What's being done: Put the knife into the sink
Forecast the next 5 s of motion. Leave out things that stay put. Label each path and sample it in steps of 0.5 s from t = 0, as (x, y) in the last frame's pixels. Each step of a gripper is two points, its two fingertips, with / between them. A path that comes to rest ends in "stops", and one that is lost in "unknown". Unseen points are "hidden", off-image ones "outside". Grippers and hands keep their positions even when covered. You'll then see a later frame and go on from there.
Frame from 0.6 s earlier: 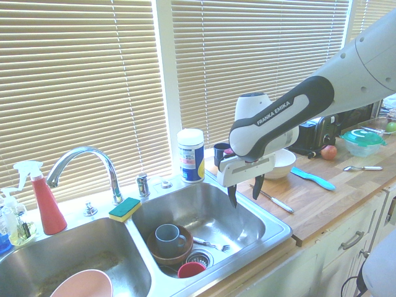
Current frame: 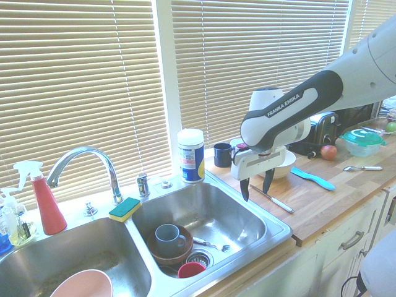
silver table knife: (273, 199) (273, 199) (273, 199) (273, 199) (273, 199) (272, 200) (268, 195) (248, 181) (217, 185) (201, 207) (199, 225)
robot gripper: (246, 201)/(265, 194) (260, 204)/(278, 197) (275, 207)/(292, 199) (276, 210)/(293, 202) (278, 210)/(291, 205) (278, 210)/(287, 206) (275, 205)/(280, 203) (255, 190)/(259, 188) (223, 194)/(228, 192) (205, 217)/(210, 214) (203, 234)/(208, 232)

